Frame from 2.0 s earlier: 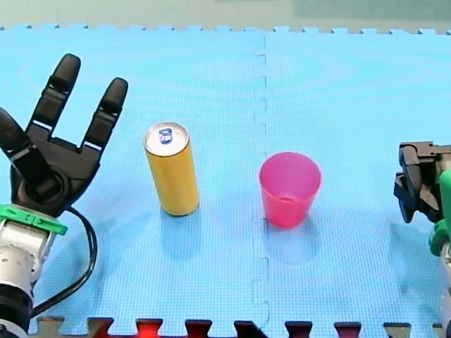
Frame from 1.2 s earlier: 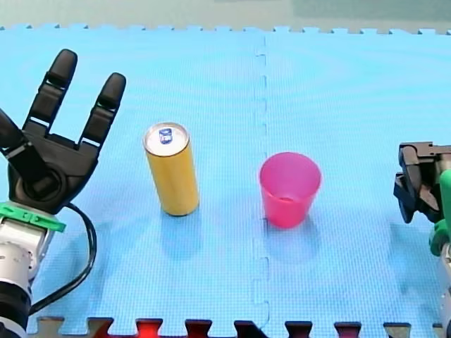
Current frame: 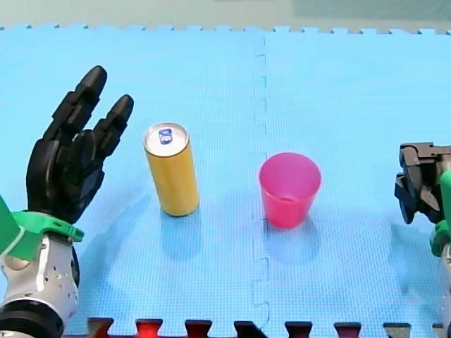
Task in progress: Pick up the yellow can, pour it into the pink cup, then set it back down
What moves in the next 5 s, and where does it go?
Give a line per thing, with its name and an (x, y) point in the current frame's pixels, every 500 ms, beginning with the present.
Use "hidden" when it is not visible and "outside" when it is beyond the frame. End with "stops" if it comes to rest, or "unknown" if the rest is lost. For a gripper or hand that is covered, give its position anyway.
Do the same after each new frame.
robot's left hand: (110, 112) (134, 129) (142, 134) (151, 137) (160, 153) (161, 159) (164, 158) (176, 158) (179, 170) (179, 172) (187, 168)
robot's right hand: (394, 194) (394, 195) (394, 195) (394, 195) (394, 195) (395, 195) (397, 196) (400, 200) (404, 199) stops

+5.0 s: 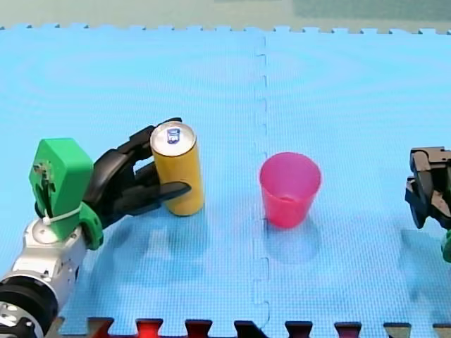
yellow can: (178, 170) (179, 169) (179, 168) (170, 163) (163, 142) (170, 129) (180, 121) (194, 117) (215, 110) (224, 99) (225, 91)
robot's left hand: (187, 168) (194, 166) (195, 171) (186, 167) (179, 143) (186, 130) (192, 128) (204, 124) (218, 113) (224, 100) (221, 96)
robot's right hand: (404, 200) (401, 201) (401, 202) (400, 202) (397, 201) (394, 201) (392, 201) (386, 200) (379, 197) (375, 197) (372, 197)

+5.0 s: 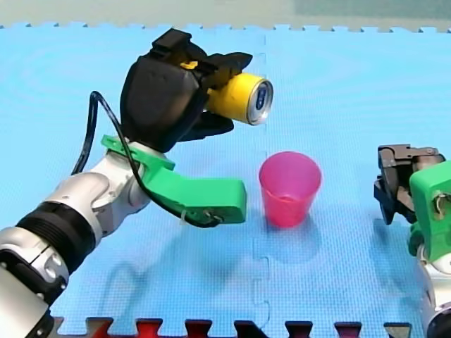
yellow can: (225, 91) (223, 84) (227, 84) (232, 84) (234, 84) (234, 83) (233, 82) (231, 81) (218, 77) (186, 73) (180, 91)
robot's left hand: (221, 96) (220, 91) (224, 91) (228, 90) (229, 87) (226, 86) (224, 84) (225, 83) (215, 82) (182, 77) (181, 98)

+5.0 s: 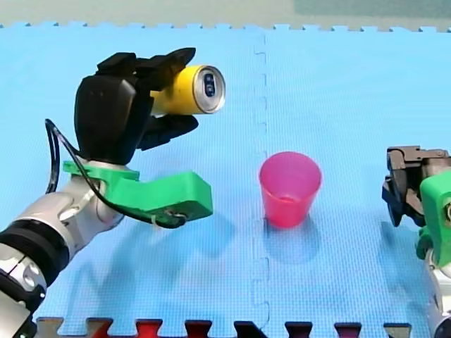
yellow can: (180, 91) (176, 101) (177, 120) (164, 138) (163, 146) (173, 166) (176, 175) (176, 174) (171, 174) (166, 176) (164, 177)
robot's left hand: (181, 98) (181, 109) (189, 126) (180, 139) (179, 147) (184, 165) (189, 177) (189, 175) (181, 175) (175, 180) (173, 181)
robot's right hand: (380, 198) (383, 199) (382, 200) (385, 200) (388, 201) (389, 203) (394, 204) (396, 203) (399, 203) (400, 202) (399, 198)

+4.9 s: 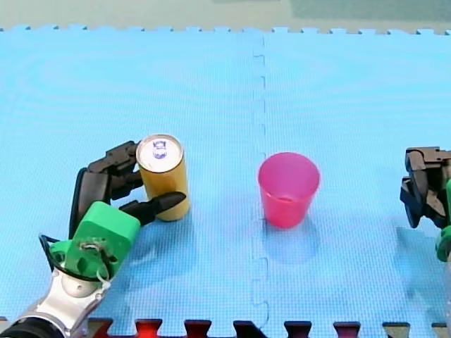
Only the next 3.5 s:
robot's left hand: (174, 181) (166, 175) (163, 169) (158, 160) (137, 157) (123, 165) stops

